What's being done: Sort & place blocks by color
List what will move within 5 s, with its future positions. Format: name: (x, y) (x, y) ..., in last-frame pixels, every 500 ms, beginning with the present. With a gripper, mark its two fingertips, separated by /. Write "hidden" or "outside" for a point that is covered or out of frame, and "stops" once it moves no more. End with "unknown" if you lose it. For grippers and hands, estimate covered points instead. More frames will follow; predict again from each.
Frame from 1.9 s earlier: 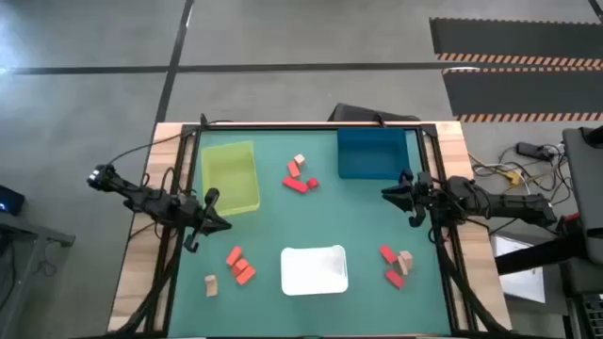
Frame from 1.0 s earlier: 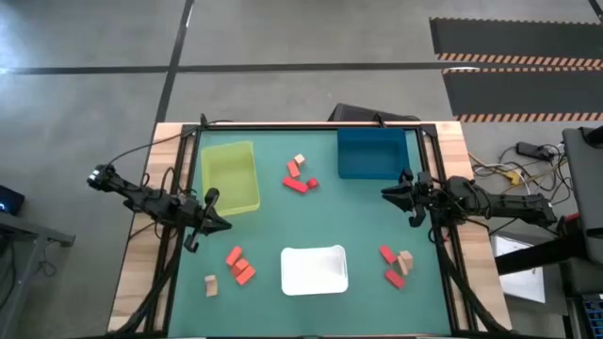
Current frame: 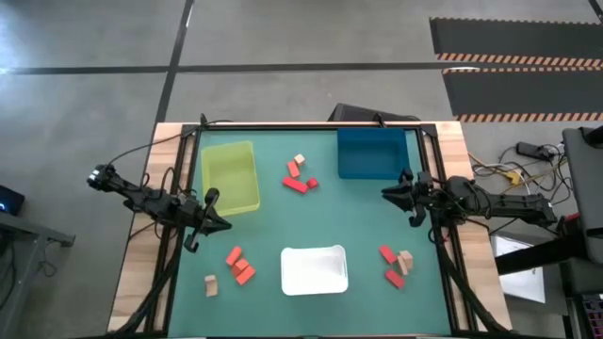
robot's left gripper: (232, 229)/(232, 230) (232, 230)/(232, 230) (231, 227)/(231, 227) (194, 198)/(194, 198) (188, 158)/(188, 158) (214, 155)/(214, 155) (246, 156)/(246, 157) (242, 153)/(242, 153) (235, 149)/(235, 149) (230, 145)/(230, 145) (215, 136)/(215, 136)
robot's right gripper: (378, 197)/(377, 194) (387, 179)/(387, 176) (400, 159)/(400, 157) (409, 153)/(408, 151) (413, 143)/(413, 141) (378, 128)/(380, 126) (342, 124)/(344, 121) (300, 136)/(301, 133) (295, 163)/(296, 161) (292, 182)/(293, 181) (290, 178)/(290, 176)

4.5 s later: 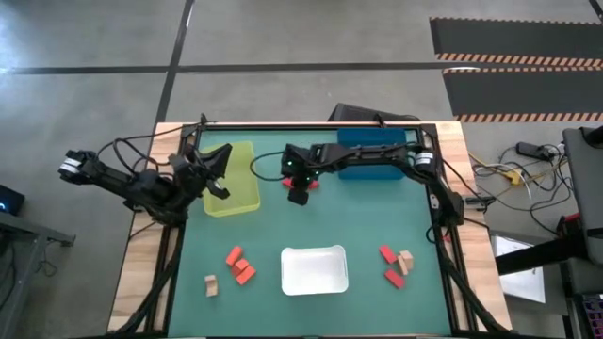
long red block: (295, 185) (295, 185) (295, 185) (294, 184) (291, 183) (289, 183) (322, 163) (354, 144) (365, 145) (368, 150) (368, 152)
robot's left gripper: (230, 145)/(230, 145) (215, 136)/(215, 136) (209, 133)/(209, 133) (208, 133)/(208, 133) stops
robot's right gripper: (292, 182)/(293, 181) (290, 178)/(290, 176) (290, 184)/(291, 175) (295, 188)/(297, 178) (294, 189)/(296, 183) (290, 184)/(292, 179) (312, 151)/(318, 148) (353, 138)/(359, 137) (366, 148)/(372, 148) stops

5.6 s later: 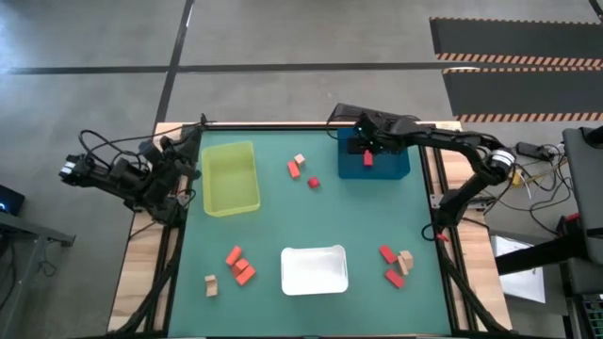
orange cylinder block: (234, 255) (234, 255) (234, 255) (234, 255) (234, 255) (234, 255) (233, 255) (233, 256) (237, 254) (240, 238) (236, 202)
robot's left gripper: (210, 133)/(210, 133) (243, 160)/(243, 160) (261, 217)/(261, 217) (243, 251)/(243, 251) (235, 251)/(239, 254) (230, 246)/(240, 252) (230, 245)/(240, 251) (231, 247)/(238, 251) (235, 250)/(240, 254) (244, 236)/(250, 238) (240, 193)/(244, 199)
robot's right gripper: (360, 146)/(370, 146) (350, 149)/(358, 147) (352, 150)/(360, 146) (352, 153)/(358, 148) (351, 156)/(357, 151) (351, 156)/(357, 151) (351, 156)/(357, 151) (351, 156)/(357, 151) (351, 156)/(357, 151) (351, 156)/(357, 151) (350, 162)/(356, 158)

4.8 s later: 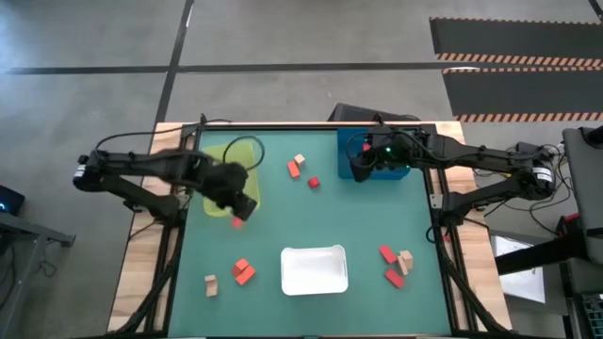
orange cylinder block: (239, 218) (231, 178) (231, 159) (229, 160) (229, 157) hidden (229, 155) (229, 155) (229, 155) hidden hidden
robot's left gripper: (243, 206)/(249, 210) (240, 175)/(241, 182) (239, 154)/(239, 161) (236, 156)/(236, 162) (235, 154)/(235, 162) (230, 145)/(232, 155) (232, 137)/(241, 143) (259, 129)/(262, 134) (276, 136)/(280, 140) stops
robot's right gripper: (349, 160)/(356, 155) (358, 163)/(363, 159) (358, 164)/(363, 160) (352, 167)/(358, 164) (351, 168)/(357, 165) (349, 182)/(355, 180) (368, 222)/(374, 220) (396, 263)/(405, 260) (401, 270)/(408, 266) stops

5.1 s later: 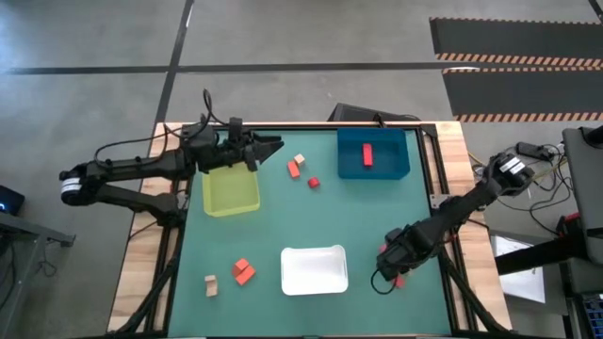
natural wooden block: (400, 265) (375, 240) (360, 225) hidden hidden hidden hidden hidden (314, 259) stops
robot's left gripper: (281, 139)/(283, 143) (284, 150)/(283, 154) (273, 158)/(268, 165) (251, 143)/(242, 150) (221, 130)/(209, 138) (216, 129)/(204, 137) (220, 131)/(209, 139) (247, 152)/(239, 158) (266, 191)/(268, 192) (242, 242)/(248, 245) (235, 263)/(241, 268)
robot's right gripper: (404, 271)/(406, 270) (387, 248)/(389, 247) (341, 235)/(342, 232) (317, 247)/(317, 244) (313, 260)/(313, 258) (315, 262)/(315, 259) (316, 263)/(316, 256) (314, 239)/(314, 231) (328, 196)/(329, 190) (333, 187)/(335, 182) (334, 186)/(336, 182)

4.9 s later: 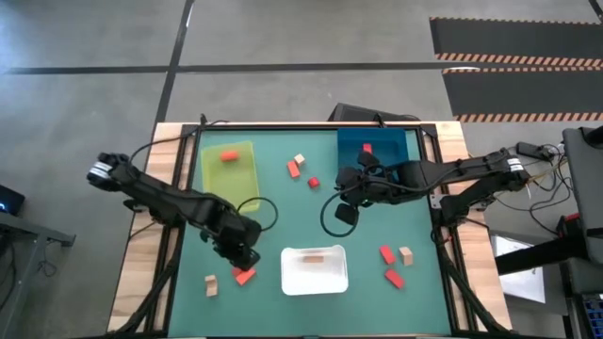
short orange block: (239, 266) (239, 266) (239, 266) (239, 266) (236, 267) (242, 254) (248, 240) (244, 201) (236, 167) (233, 161) (232, 161)
robot's left gripper: (235, 262)/(241, 267) (231, 262)/(238, 270) (232, 252)/(241, 264) (234, 256)/(244, 268) (231, 257)/(240, 269) (233, 261)/(238, 266) (245, 246)/(249, 251) (247, 204)/(251, 209) (237, 173)/(242, 176) (230, 164)/(230, 169) (234, 160)/(234, 166)

